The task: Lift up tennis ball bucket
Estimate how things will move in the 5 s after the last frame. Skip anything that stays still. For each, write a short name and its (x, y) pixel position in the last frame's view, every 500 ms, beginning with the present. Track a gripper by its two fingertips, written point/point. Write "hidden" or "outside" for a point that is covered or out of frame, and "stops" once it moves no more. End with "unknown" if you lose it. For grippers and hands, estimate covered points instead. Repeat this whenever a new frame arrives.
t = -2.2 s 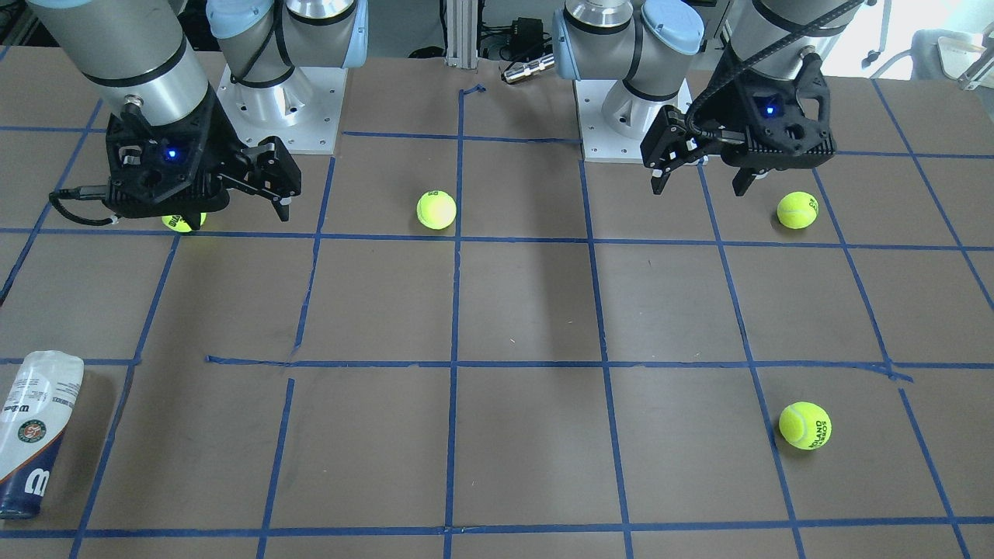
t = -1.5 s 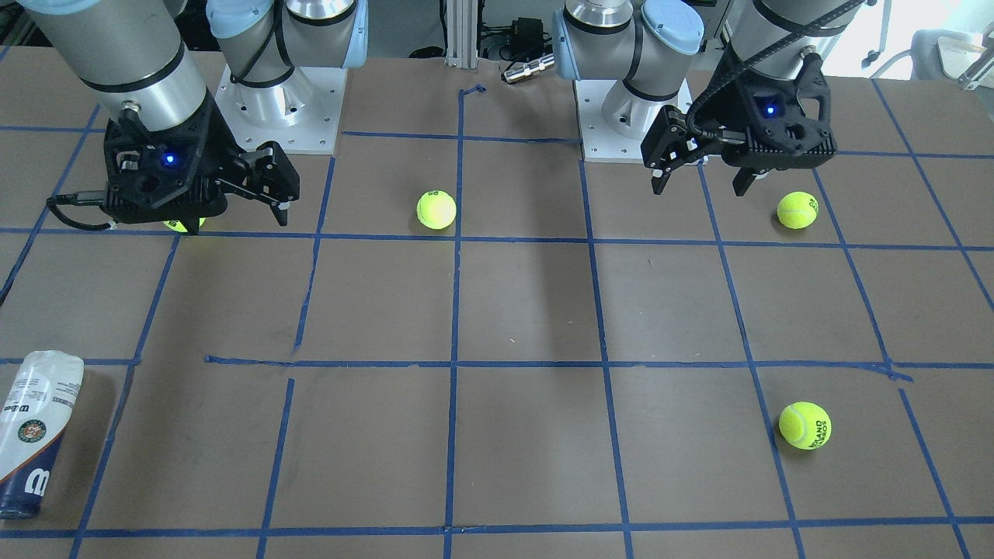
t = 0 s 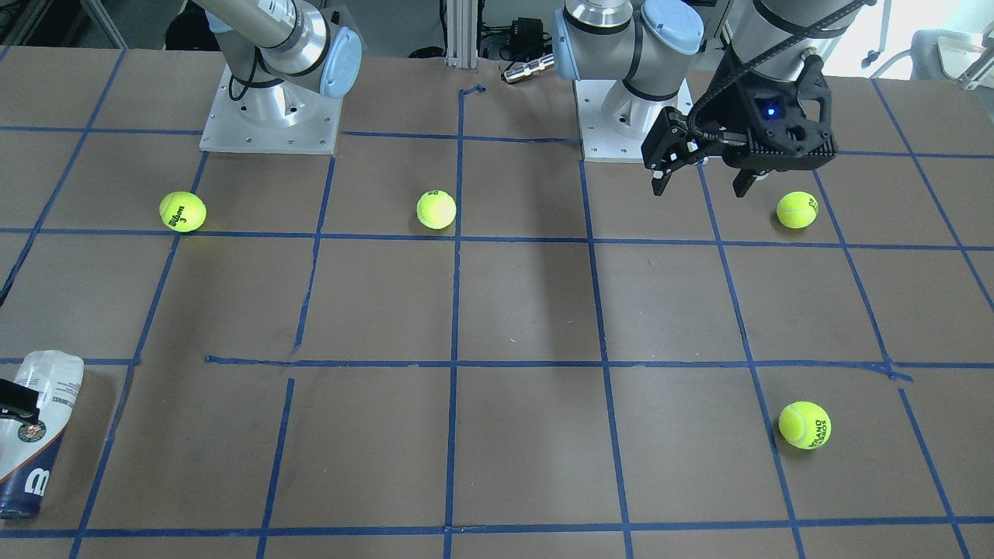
white and blue tennis ball can: (36, 433) (36, 433) (36, 433) (39, 434) (44, 436) (50, 438) (122, 440) (264, 427) (405, 391) (471, 367) (503, 359)
robot's left gripper: (733, 192)/(659, 192) (733, 192)/(659, 191) (736, 193)/(661, 192) (746, 194)/(672, 194) (747, 193)/(673, 194) (748, 193)/(674, 194) (748, 194)/(674, 195) (767, 196)/(693, 199) (806, 199)/(734, 205) (816, 199)/(745, 206) (813, 203)/(742, 210)
robot's right gripper: (27, 419)/outside (40, 434)/outside (58, 437)/outside (70, 437)/(7, 444) (68, 438)/(12, 442) (63, 437)/(17, 444) (145, 434)/(98, 460) (286, 411)/(255, 450) (414, 381)/(409, 421) (485, 357)/(492, 391) (510, 347)/(517, 379)

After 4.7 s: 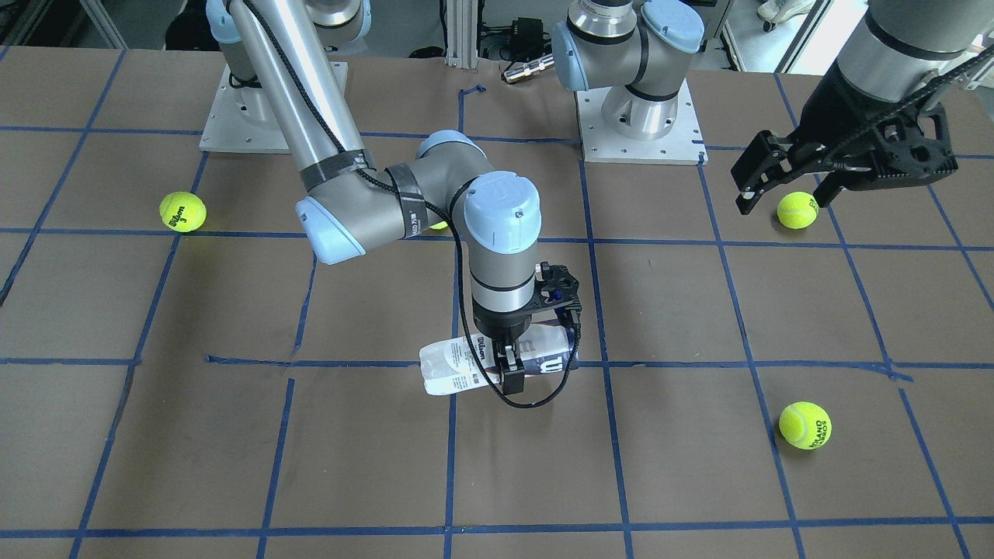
white and blue tennis ball can: (495, 359) (507, 359) (517, 360) (517, 356) (516, 352) (513, 337) (508, 314) stops
robot's left gripper: (815, 201)/(744, 209) (813, 200)/(742, 207) (808, 195)/(736, 201) (808, 200)/(737, 204) (781, 213)/(713, 213) (726, 266)/(666, 259) (669, 296)/(619, 285) (628, 300)/(586, 289) (607, 290)/(568, 281) (587, 280)/(552, 272) (582, 286)/(549, 280)
robot's right gripper: (497, 352)/(504, 385) (512, 346)/(518, 379) (509, 335)/(518, 382) (510, 332)/(519, 381) (473, 334)/(467, 387) (384, 315)/(345, 371) (318, 285)/(244, 323) (303, 231)/(220, 245) (294, 200)/(212, 203) stops

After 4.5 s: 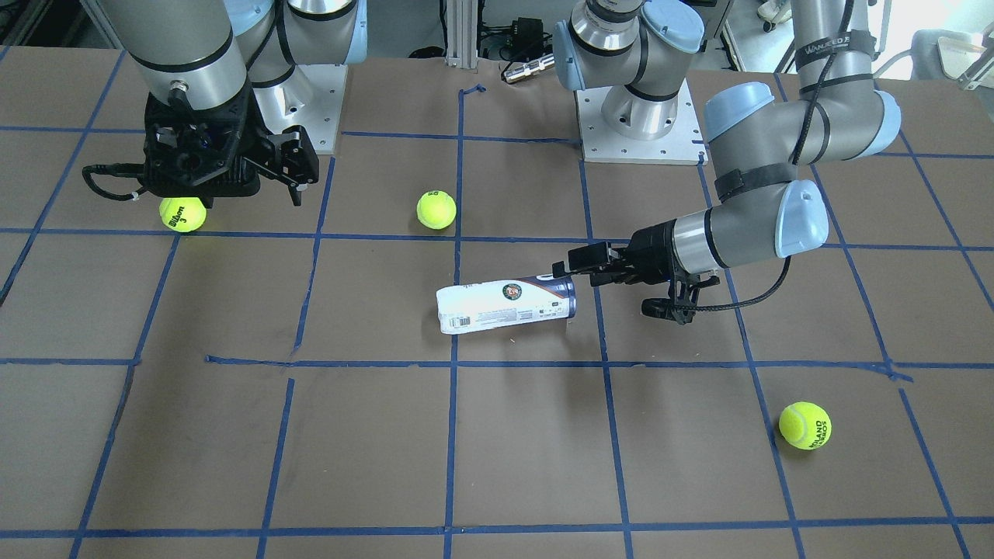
white and blue tennis ball can: (506, 304) (507, 307) (508, 309) (508, 311) (507, 312) (507, 314) (531, 331) (554, 348) (563, 372) (570, 397) (576, 419)
robot's left gripper: (586, 280)/(552, 272) (582, 287)/(549, 281) (579, 296)/(547, 290) (571, 292)/(540, 286) (559, 295)/(530, 291) (546, 300)/(534, 299) (554, 325)/(553, 325) (554, 348)/(554, 348) (576, 374)/(576, 374) (561, 404)/(561, 404) (553, 414)/(553, 414)

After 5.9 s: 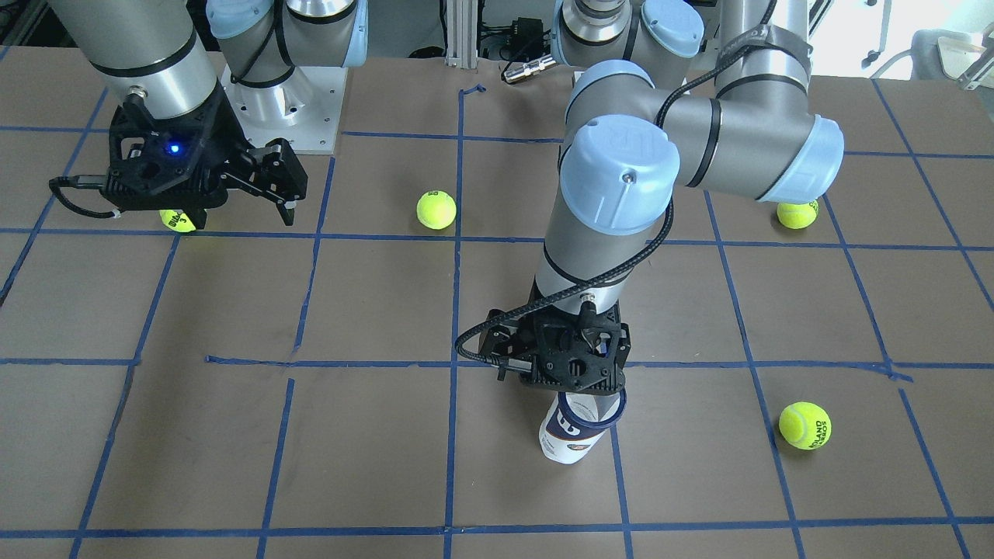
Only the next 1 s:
robot's left gripper: (577, 386)/(505, 379) (619, 325)/(538, 320) (730, 296)/(649, 291)

